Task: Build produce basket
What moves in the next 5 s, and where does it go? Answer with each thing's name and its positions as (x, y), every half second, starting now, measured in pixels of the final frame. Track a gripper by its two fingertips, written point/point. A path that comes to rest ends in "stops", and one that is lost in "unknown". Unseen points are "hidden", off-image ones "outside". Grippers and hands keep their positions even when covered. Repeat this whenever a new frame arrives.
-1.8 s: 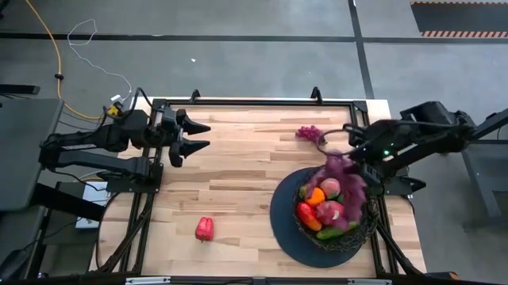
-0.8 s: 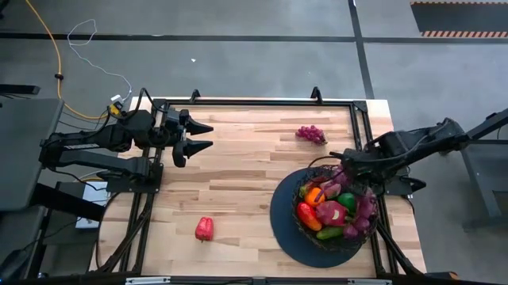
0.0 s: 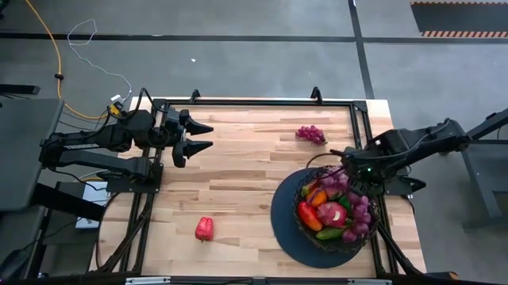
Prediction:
small red grape bunch: (311, 135) (311, 135) (311, 135) (311, 135) (311, 135) (311, 134) (310, 129) (308, 121) (303, 121) (306, 140) (314, 188)
robot's left gripper: (213, 130)/(213, 143) (214, 138)/(211, 153) (214, 131)/(212, 145) (216, 127)/(217, 142) (218, 125)/(220, 138) (219, 125)/(219, 137) (218, 125)/(219, 137) (219, 126)/(219, 138) (218, 119)/(218, 133) stops
robot's right gripper: (351, 185)/(358, 172) (295, 157)/(300, 143) (300, 140)/(307, 125) (315, 138)/(324, 127) (313, 138)/(325, 132) (307, 139)/(318, 132) (311, 136)/(318, 131) (307, 127)/(310, 124) (304, 129)/(305, 124) (303, 130)/(304, 126) (320, 193)/(320, 189)

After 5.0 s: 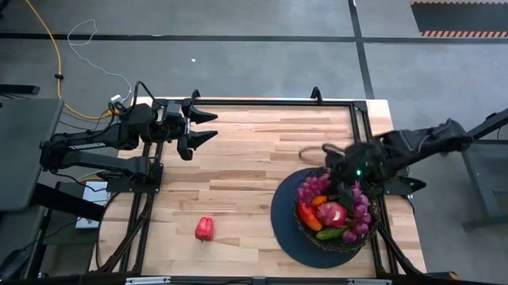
small red grape bunch: (314, 188) (325, 188) stops
robot's left gripper: (218, 117)/(218, 132) (218, 117)/(218, 132) (218, 117)/(218, 132) (218, 117)/(218, 132) (218, 117)/(218, 131) (218, 119)/(219, 134) (218, 121)/(220, 135) (217, 119)/(220, 134) (218, 120)/(219, 139) (213, 139)/(220, 154) (180, 191)/(199, 199)
robot's right gripper: (320, 193)/(320, 189) (332, 201)/(334, 197) (328, 207)/(333, 200) (335, 203)/(340, 196) (307, 182)/(307, 174) (281, 155)/(282, 141) (285, 143)/(286, 128) stops

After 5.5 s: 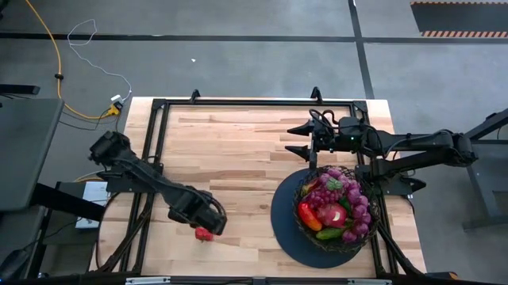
red bell pepper: (205, 229) (206, 230) (206, 230) (213, 189) (225, 128) (243, 129) (257, 145) (260, 150) (262, 151) (262, 149) (264, 145)
robot's left gripper: (191, 222)/(212, 229) (195, 225)/(215, 229) (195, 231)/(214, 235) (214, 211)/(223, 215) (223, 124)/(227, 133) (248, 124)/(249, 138) (260, 143)/(259, 157) (262, 142)/(261, 157) (265, 144)/(263, 159) (265, 143)/(264, 159) (266, 138)/(266, 155)
robot's right gripper: (285, 147)/(287, 132) (285, 146)/(287, 132) (285, 142)/(289, 128) (285, 142)/(288, 128) (286, 136)/(287, 124) (284, 138)/(284, 128) (269, 147)/(270, 132) (267, 153)/(267, 137) (261, 158)/(261, 141) (261, 154)/(262, 139) (261, 149)/(263, 133)

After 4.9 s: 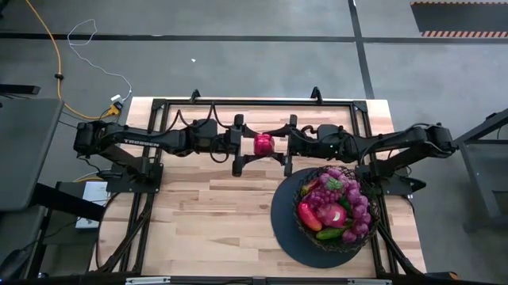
red bell pepper: (264, 145) (264, 145) (276, 136) (290, 133) (303, 162) (318, 206) (331, 229) (335, 236) stops
robot's left gripper: (266, 138)/(266, 156) (265, 138)/(266, 155) (252, 133)/(253, 149) (217, 118)/(218, 133) (213, 119)/(214, 133) (213, 119)/(214, 133) (213, 119)/(214, 133) (213, 119)/(214, 134) (213, 119)/(214, 134) (213, 119)/(214, 134) (216, 126)/(217, 142)
robot's right gripper: (261, 150)/(263, 135) (261, 150)/(263, 135) (269, 142)/(271, 128) (291, 135)/(293, 122) (292, 145)/(292, 133) (319, 223)/(319, 212) (328, 239)/(331, 227) (332, 239)/(334, 227) (334, 238)/(337, 215) (294, 182)/(300, 159) (279, 163)/(281, 144)

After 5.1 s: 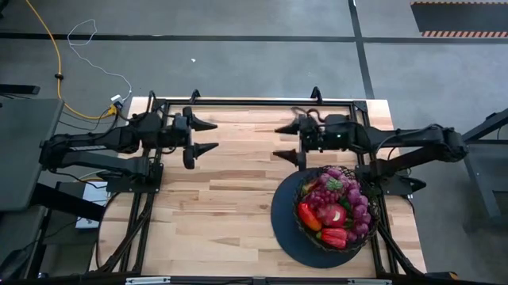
robot's left gripper: (217, 128)/(218, 144) (220, 128)/(220, 141) (204, 156)/(204, 156) (183, 155)/(183, 155) (176, 153)/(176, 153) (177, 157)/(177, 157) (178, 166)/(178, 166) (184, 166)/(184, 166) (192, 169)/(192, 169) (199, 174)/(199, 174) (199, 174)/(199, 174)
robot's right gripper: (274, 155)/(275, 135) (272, 146)/(274, 124) (271, 145)/(274, 126) (271, 145)/(274, 127) (271, 145)/(274, 127) (271, 145)/(274, 127) (271, 145)/(274, 127) (271, 145)/(274, 128) (272, 146)/(275, 129) stops

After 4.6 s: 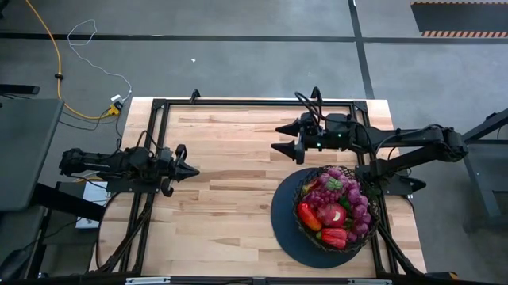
robot's right gripper: (272, 145)/(275, 130) (272, 148)/(277, 134) (298, 156)/(299, 136) (320, 163)/(314, 144) (328, 162)/(324, 154) (330, 161)/(330, 161) (319, 162)/(319, 162) (319, 166)/(319, 166) stops

